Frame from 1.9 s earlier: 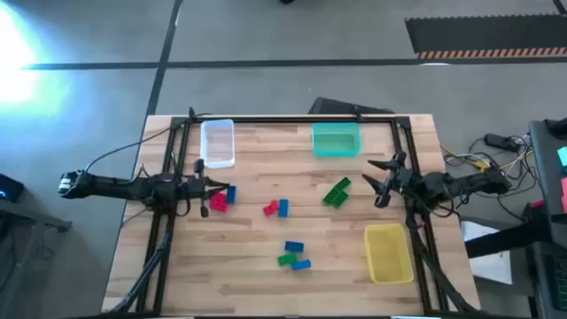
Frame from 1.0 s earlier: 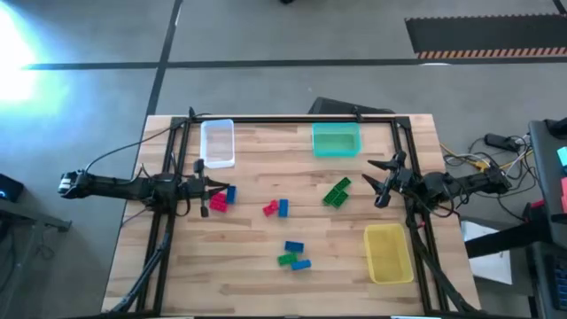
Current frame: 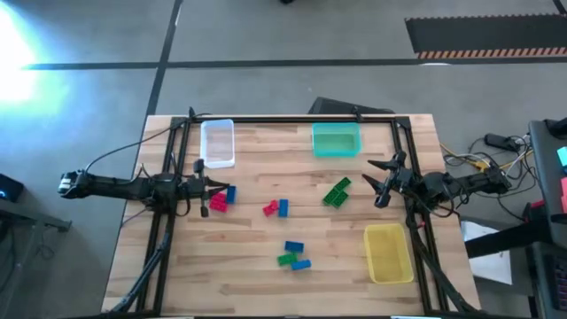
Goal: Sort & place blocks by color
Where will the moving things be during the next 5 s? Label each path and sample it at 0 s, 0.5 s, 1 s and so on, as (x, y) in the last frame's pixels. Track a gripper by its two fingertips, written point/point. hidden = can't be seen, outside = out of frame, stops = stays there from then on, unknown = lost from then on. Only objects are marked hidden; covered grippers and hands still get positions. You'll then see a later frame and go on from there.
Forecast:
robot's left gripper: (230, 188)/(230, 188) (230, 188)/(230, 188) (230, 184)/(230, 184) (223, 171)/(223, 171) (214, 159)/(214, 159) (207, 152)/(207, 152) (192, 144)/(192, 144) stops
robot's right gripper: (360, 177)/(364, 165) (360, 177)/(364, 165) (360, 175)/(365, 163) (361, 178)/(363, 168) (361, 177)/(363, 168) (363, 170)/(366, 160) (357, 163)/(363, 152) (355, 185)/(359, 173) (354, 189)/(354, 177) (344, 182)/(342, 171) (349, 189)/(343, 175)

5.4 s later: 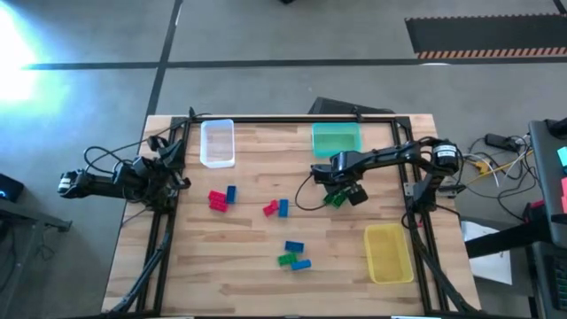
green toy brick: hidden hidden hidden hidden hidden (289, 161) (283, 175) (283, 176) (283, 176) (283, 176) (280, 171)
robot's left gripper: (191, 144)/(191, 144) (191, 144)/(191, 144) (190, 144)/(190, 144) (193, 144)/(193, 144) (210, 160)/(210, 160) (233, 165)/(233, 165) (264, 174)/(266, 180) (281, 167)/(285, 182) (286, 167)/(290, 181) (288, 171)/(290, 178) (285, 167)/(288, 175)
robot's right gripper: (351, 187)/(344, 175) (347, 189)/(340, 178) (342, 186)/(339, 181) (334, 174)/(333, 167) (297, 162)/(298, 155) (282, 161)/(284, 155) (279, 180)/(279, 173) (279, 182)/(280, 175) (279, 182)/(280, 175) (280, 183)/(280, 175) (282, 185)/(282, 171)

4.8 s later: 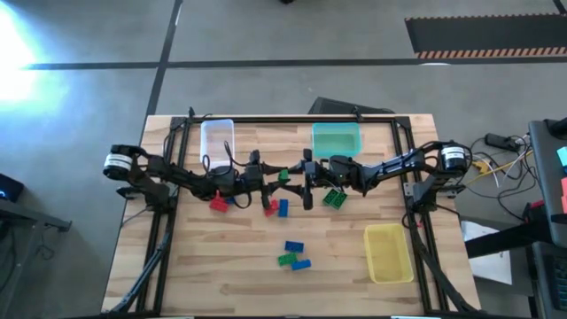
green toy brick: (283, 176) (277, 167) hidden hidden hidden hidden (215, 137) stops
robot's left gripper: (288, 170)/(290, 178) (275, 154)/(279, 160) (221, 118)/(228, 121) (216, 127)/(222, 130) (215, 126)/(225, 130) (244, 146)/(251, 154) (268, 180)/(271, 192) (281, 192)/(281, 206) (268, 179)/(269, 194) (255, 170)/(256, 184) (246, 166)/(247, 181)
robot's right gripper: (280, 185)/(280, 173) (292, 174)/(295, 161) (302, 165)/(306, 151) (301, 167)/(305, 154) (301, 167)/(305, 154) (301, 167)/(305, 154) (301, 167)/(305, 154) (302, 173)/(306, 160) (294, 203)/(297, 192) (293, 216)/(300, 208) (281, 217)/(289, 211)

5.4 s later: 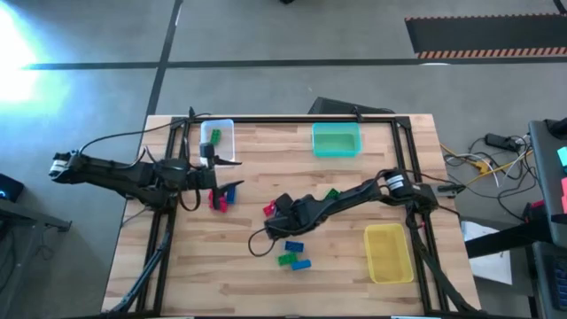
robot's right gripper: (283, 216)/(291, 211) (282, 215)/(293, 208) (279, 215)/(293, 207) (294, 210)/(303, 204) (298, 206)/(298, 206) (305, 215)/(308, 209) (287, 204)/(289, 193) (287, 206)/(288, 195) (290, 200)/(293, 190) stops

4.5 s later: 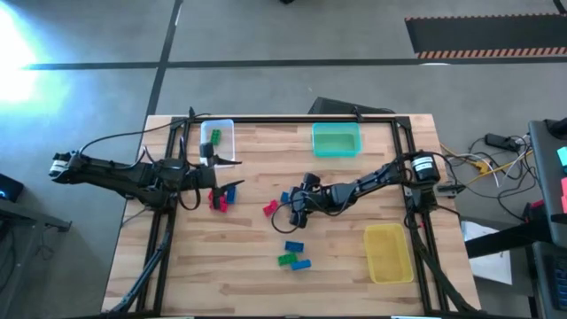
blue toy brick: (289, 198) (289, 198) (301, 202) (332, 223) hidden hidden hidden hidden (393, 249) stops
robot's left gripper: (241, 163)/(244, 178) (241, 163)/(244, 178) (241, 163)/(244, 178) (241, 163)/(244, 178) (241, 163)/(244, 179) (241, 163)/(244, 179) (241, 163)/(244, 179) (241, 163)/(244, 178) (251, 170)/(253, 185) (256, 178)/(258, 192) (266, 193)/(267, 206)
robot's right gripper: (289, 202)/(293, 193) (290, 200)/(292, 194) (298, 198)/(300, 192) (338, 230)/(342, 225) (377, 252)/(383, 248) (395, 250)/(402, 247) (392, 253)/(402, 247) (359, 235)/(368, 228) (324, 212)/(329, 202) (315, 195)/(319, 185) (322, 186)/(325, 176)

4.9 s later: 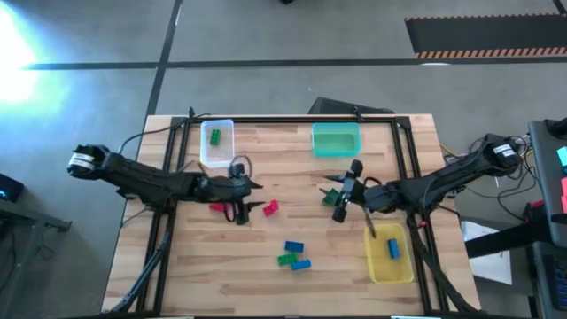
small red toy brick: (274, 206) (274, 206) (274, 206) (274, 205) (275, 204) (280, 199) (286, 194) stops
robot's left gripper: (263, 190)/(265, 203) (273, 199)/(275, 211) (273, 193)/(277, 208) (275, 197)/(278, 209) (278, 198)/(280, 204) (290, 184)/(291, 192) (287, 181)/(289, 188) (287, 186)/(287, 193) stops
robot's right gripper: (319, 188)/(323, 178) (326, 186)/(329, 176) (324, 187)/(328, 176) (324, 187)/(328, 176) (324, 187)/(328, 176) (315, 202)/(317, 190) (302, 206)/(306, 195) (295, 207)/(300, 197) (288, 205)/(293, 196) (292, 203)/(297, 194) (284, 196)/(288, 189)

